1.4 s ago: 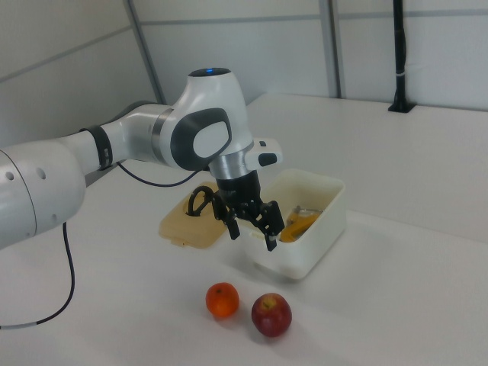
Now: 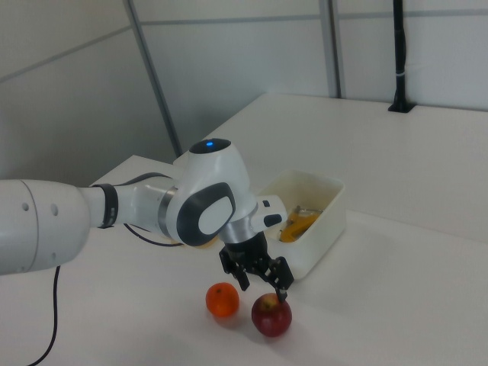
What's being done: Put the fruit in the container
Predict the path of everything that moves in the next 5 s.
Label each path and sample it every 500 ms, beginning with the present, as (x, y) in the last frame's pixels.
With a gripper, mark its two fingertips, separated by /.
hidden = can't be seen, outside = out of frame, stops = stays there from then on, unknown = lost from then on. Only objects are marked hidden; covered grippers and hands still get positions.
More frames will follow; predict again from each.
red apple: (271, 315) (274, 314) (277, 307) (284, 275) (292, 243) (293, 235) (291, 239) (289, 241) stops
orange: (223, 300) (223, 300) (223, 300) (223, 300) (223, 300) (223, 300) (223, 300) (223, 300) (224, 294) (232, 262) (240, 229)
gripper: (283, 298)/(248, 289) (291, 319)/(257, 312) (292, 310)/(260, 304) (283, 239)/(253, 228) (288, 218)/(259, 204) (276, 234)/(245, 220) (245, 266)/(213, 255) (236, 290)/(203, 284) (238, 302)/(205, 299) (240, 300)/(213, 299) (248, 243)/(222, 237)

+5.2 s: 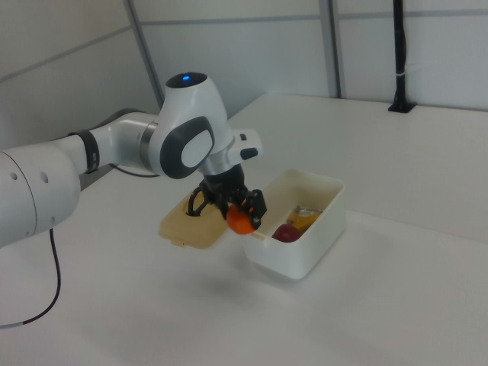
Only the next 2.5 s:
orange: (242, 218) (254, 228) (265, 237) stops
gripper: (256, 227)/(230, 219) (278, 220)/(253, 209) (279, 225)/(249, 212) (276, 230)/(245, 219) (279, 234)/(247, 224) unknown

